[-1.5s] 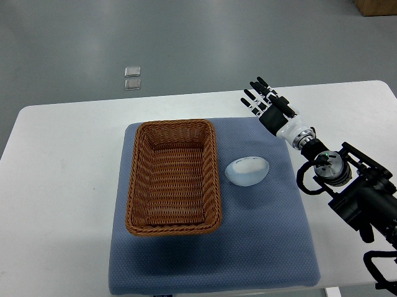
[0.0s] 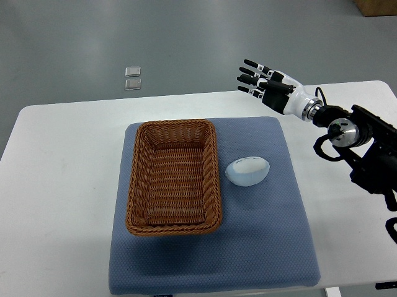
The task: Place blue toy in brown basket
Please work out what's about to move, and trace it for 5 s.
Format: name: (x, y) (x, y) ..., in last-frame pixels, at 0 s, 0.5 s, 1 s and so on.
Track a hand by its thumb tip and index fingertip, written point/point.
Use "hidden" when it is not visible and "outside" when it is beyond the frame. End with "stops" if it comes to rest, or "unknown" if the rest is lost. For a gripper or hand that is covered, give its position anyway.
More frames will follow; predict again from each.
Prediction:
light blue plush toy: (247, 171) (247, 171) (247, 171) (247, 171) (247, 171) (239, 167) (219, 155) (198, 142) (168, 150) (168, 160) (167, 170)
five-fingered robot hand: (261, 84)/(245, 61) (251, 106)/(236, 74) (256, 146)/(223, 118) (263, 166)/(229, 141) (262, 175)/(231, 149) (253, 175)/(225, 149) (230, 160)/(209, 136) (208, 146)/(192, 123) (176, 150)/(161, 128) (171, 151)/(151, 123) (166, 151)/(142, 118)

